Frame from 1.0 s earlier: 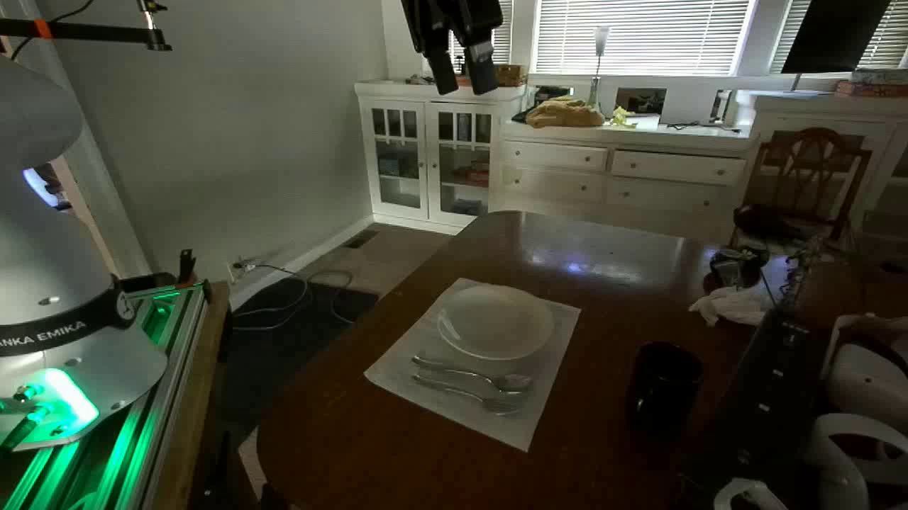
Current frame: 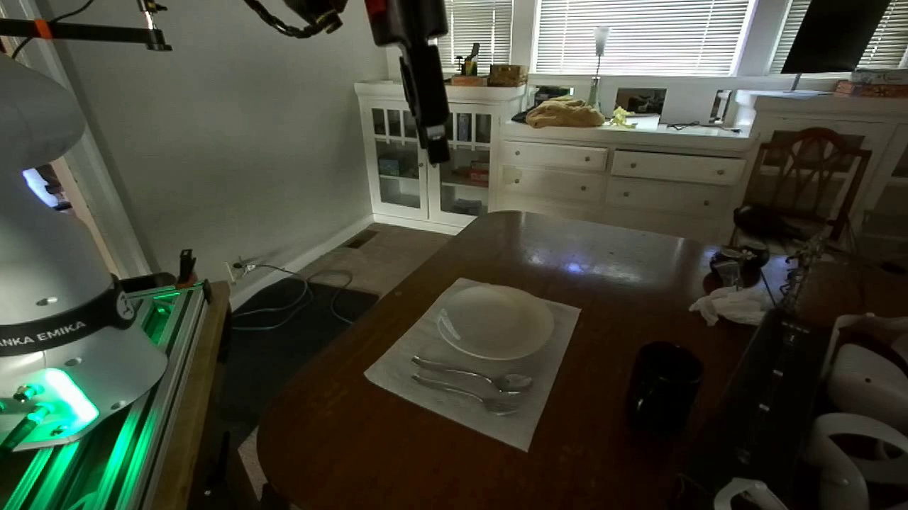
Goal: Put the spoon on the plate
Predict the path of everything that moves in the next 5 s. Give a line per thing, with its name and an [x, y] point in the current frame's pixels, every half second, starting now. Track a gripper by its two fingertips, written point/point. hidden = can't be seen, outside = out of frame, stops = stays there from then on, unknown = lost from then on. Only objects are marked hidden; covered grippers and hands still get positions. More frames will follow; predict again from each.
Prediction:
gripper: [441, 163]/[430, 150] [417, 233]/[430, 208] [417, 273]/[432, 241] [421, 270]/[436, 238] [421, 307]/[438, 273] [428, 339]/[439, 318] [442, 364]/[452, 342] [456, 373]/[462, 356] [461, 379]/[466, 365] [468, 375]/[470, 368] [468, 382]/[471, 376]

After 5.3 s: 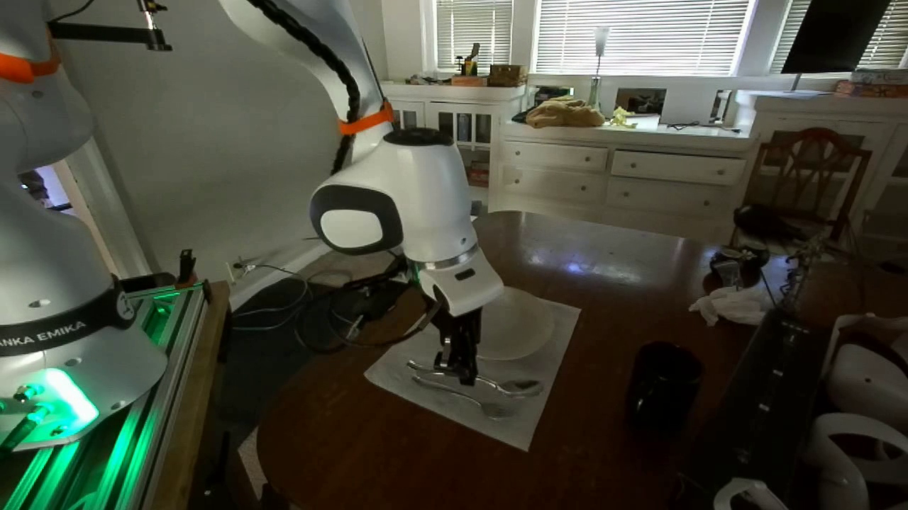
large metal spoon: [480, 380] [472, 334] [464, 289] [458, 306] [456, 314] [454, 318] [460, 325] stops
gripper: [468, 383]/[470, 376] [474, 309]/[474, 304] [460, 295]/[459, 290] [455, 313]/[453, 308] [454, 320]/[452, 315] [452, 324]/[450, 319] [457, 331]/[455, 326] [462, 332]/[459, 326] [468, 337]/[457, 315] [487, 305]/[474, 279] [472, 253]/[481, 227]

